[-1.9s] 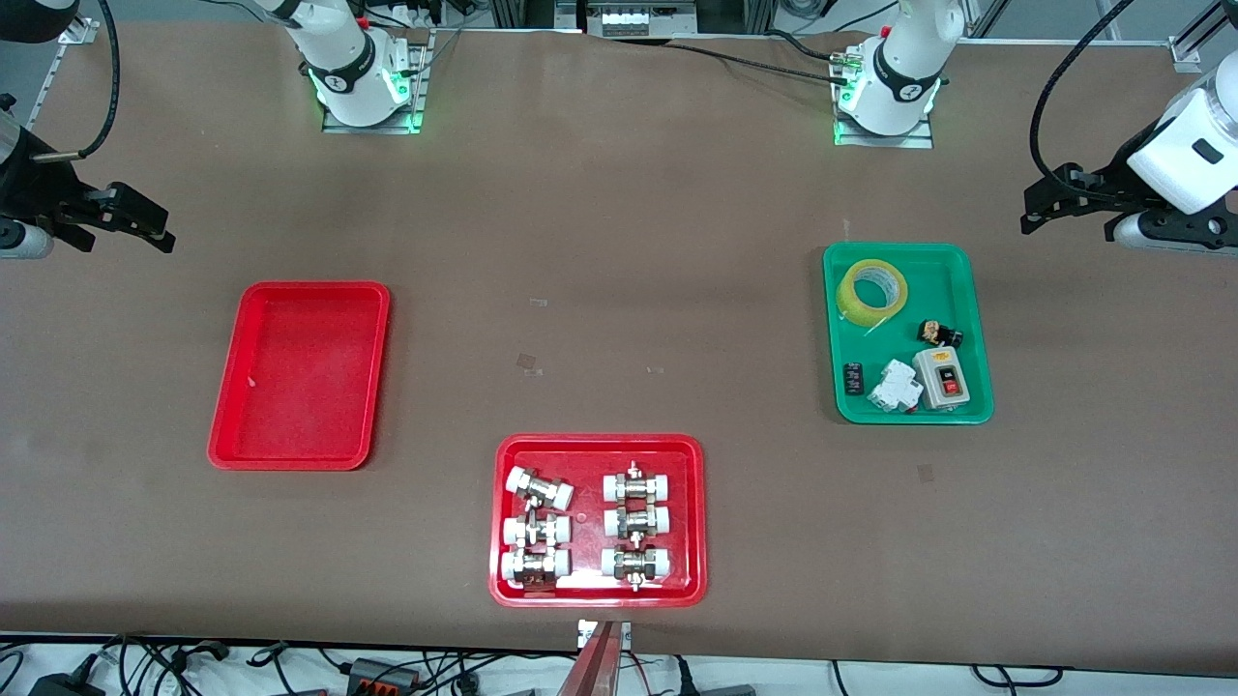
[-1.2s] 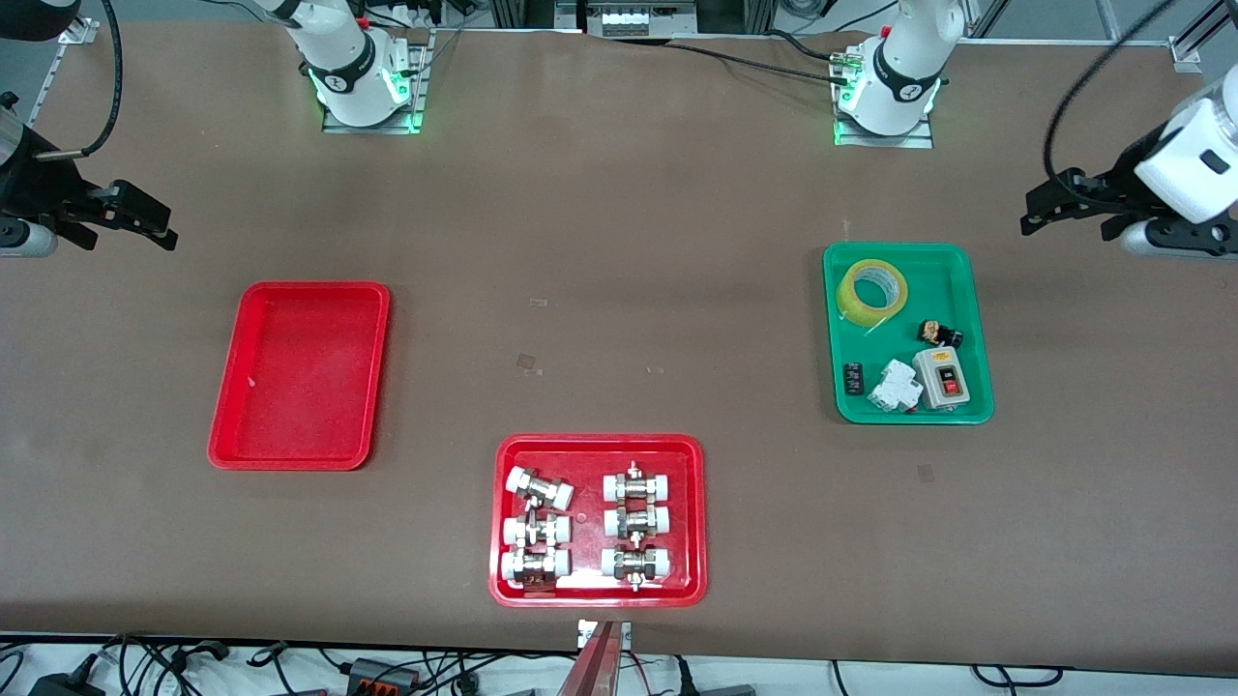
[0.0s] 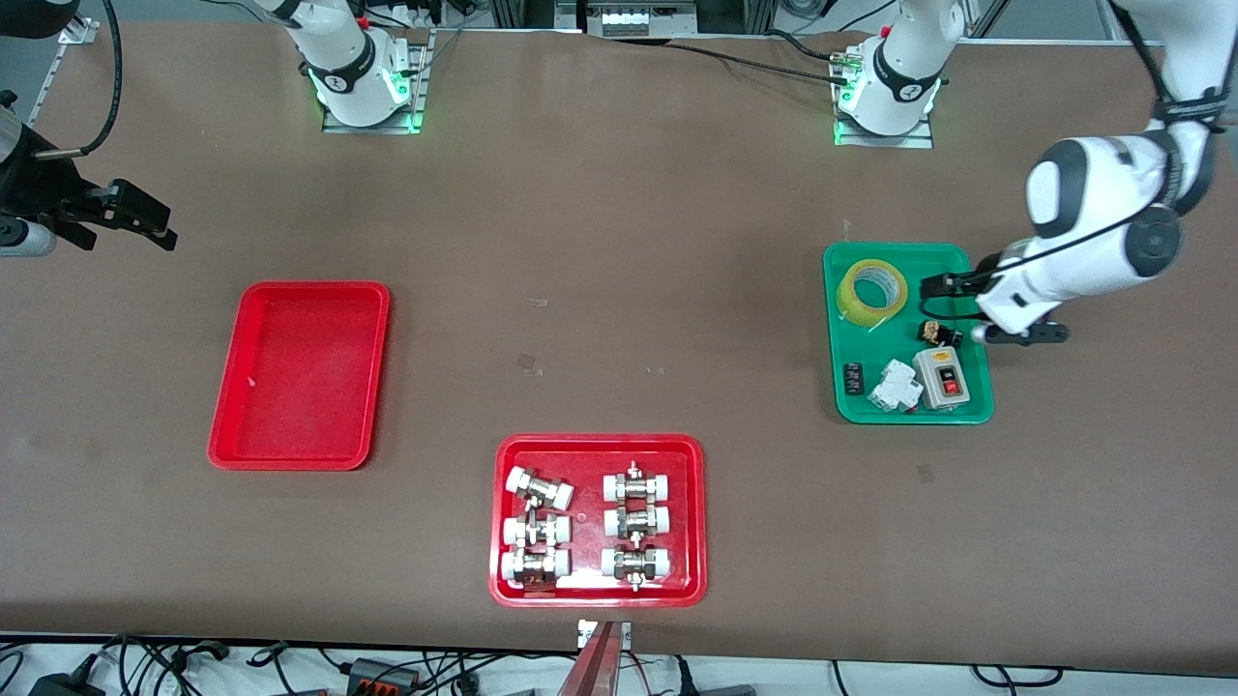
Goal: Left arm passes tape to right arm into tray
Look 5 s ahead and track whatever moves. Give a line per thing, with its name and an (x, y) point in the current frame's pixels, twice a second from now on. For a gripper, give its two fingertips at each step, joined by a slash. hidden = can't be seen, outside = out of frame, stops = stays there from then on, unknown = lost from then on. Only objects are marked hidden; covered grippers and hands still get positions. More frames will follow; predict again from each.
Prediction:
yellow tape roll: (872, 292) (872, 292) (872, 292) (867, 290) (845, 284) (823, 278) (749, 285) (609, 328) (578, 348) (570, 346) (562, 344)
robot's left gripper: (922, 294)/(972, 293) (888, 302)/(936, 303) (873, 301)/(917, 303) (889, 303)/(903, 304) (911, 292)/(923, 293) (904, 271)/(918, 274) (770, 292)/(782, 296) (634, 330)/(647, 332) (596, 347)/(608, 348) (579, 342)/(591, 342) (578, 342)/(590, 342)
robot's right gripper: (94, 243)/(169, 244) (94, 243)/(169, 244) (94, 243)/(169, 243) (94, 242)/(169, 242) (98, 238)/(172, 239) (146, 246)/(218, 241) (223, 286)/(287, 276) (343, 318)/(390, 303) (414, 348)/(451, 320) (490, 368)/(530, 338) (498, 371)/(538, 341)

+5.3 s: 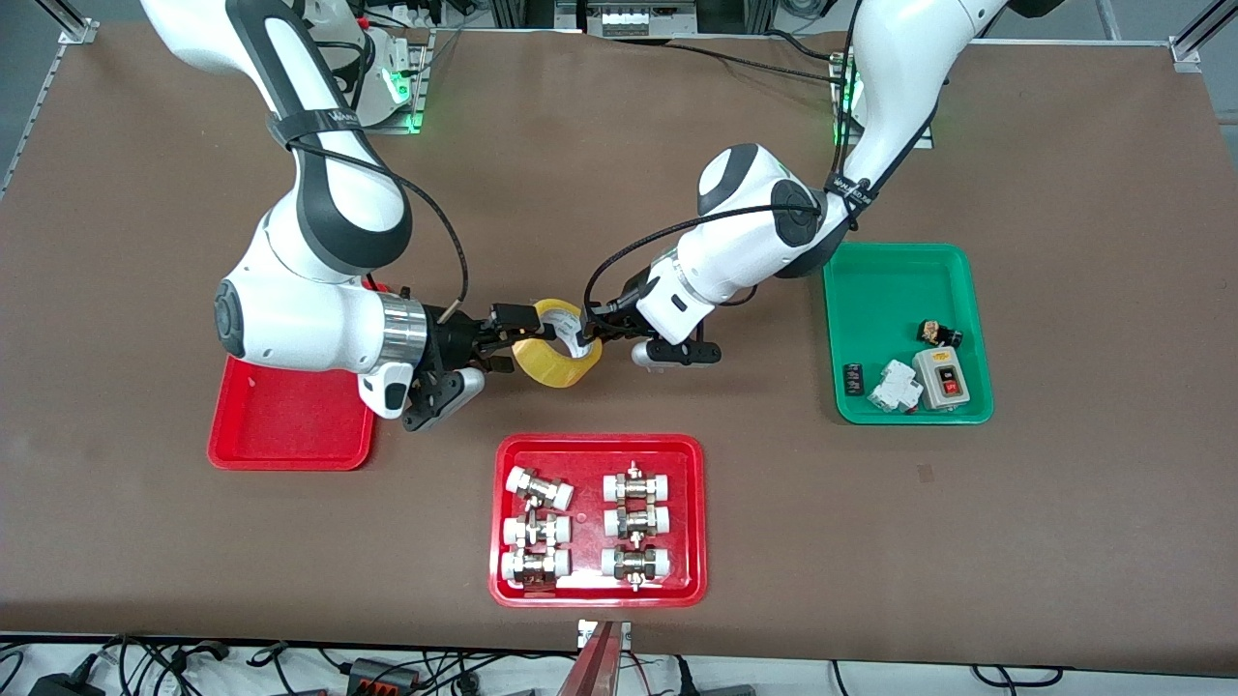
yellow tape roll: (557, 342) (557, 342) (557, 342) (557, 342) (559, 344) (559, 344) (559, 345) (510, 368) (409, 367) (306, 365) (311, 365)
robot's left gripper: (578, 342)/(590, 342) (579, 342)/(590, 343) (579, 343)/(591, 343) (579, 343)/(591, 343) (580, 344)/(591, 345) (582, 356)/(615, 361) (645, 354)/(701, 357) (765, 307)/(826, 303) (799, 298)/(864, 305) (849, 289)/(918, 292) (947, 301)/(1022, 296)
robot's right gripper: (514, 364)/(553, 334) (519, 362)/(559, 332) (520, 360)/(558, 330) (521, 355)/(556, 327) (530, 351)/(552, 334) (531, 352)/(553, 334) (532, 351)/(554, 334) (483, 372)/(505, 357) (311, 384)/(324, 382) (284, 364)/(292, 361) (290, 365)/(298, 360)

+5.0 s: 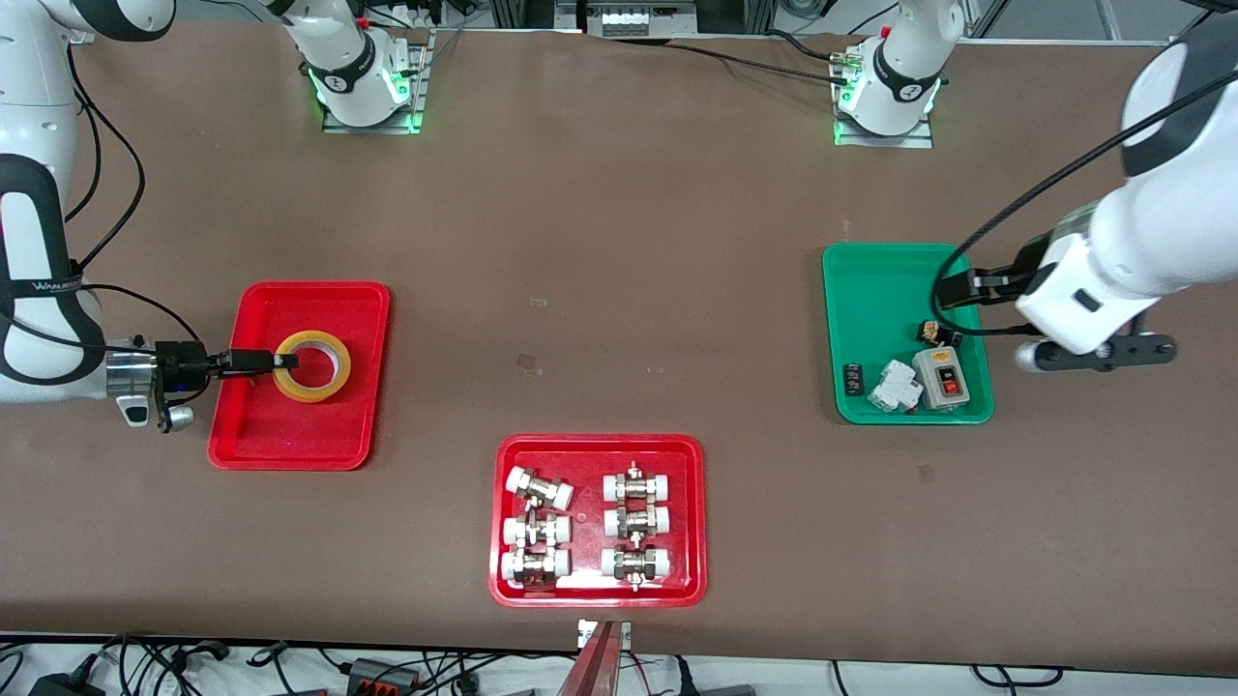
robot's left gripper: (944, 301)/(1019, 296) (967, 307)/(1046, 299) (1010, 302)/(1092, 301) (1053, 304)/(1133, 305) (1035, 278)/(1116, 282) (1032, 266)/(1113, 270) stops
robot's right gripper: (290, 365)/(298, 360) (279, 366)/(294, 358) (267, 372)/(297, 357) (267, 375)/(303, 359) (269, 380)/(303, 359) (265, 385)/(301, 361) (221, 395)/(266, 368) (173, 344)/(235, 337) (97, 310)/(165, 313) (59, 324)/(138, 329) (26, 318)/(111, 324)

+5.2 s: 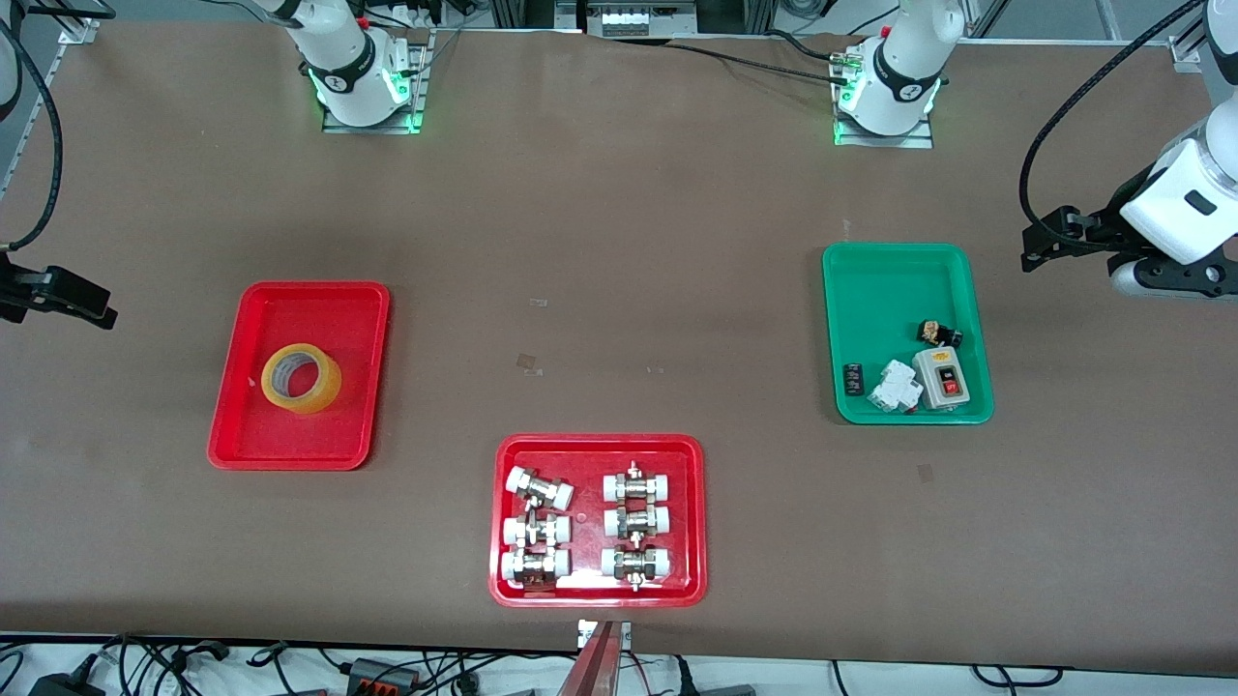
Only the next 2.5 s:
robot's right gripper: (24, 314)/(108, 321) (39, 301)/(121, 306) (57, 251)/(136, 255) stops

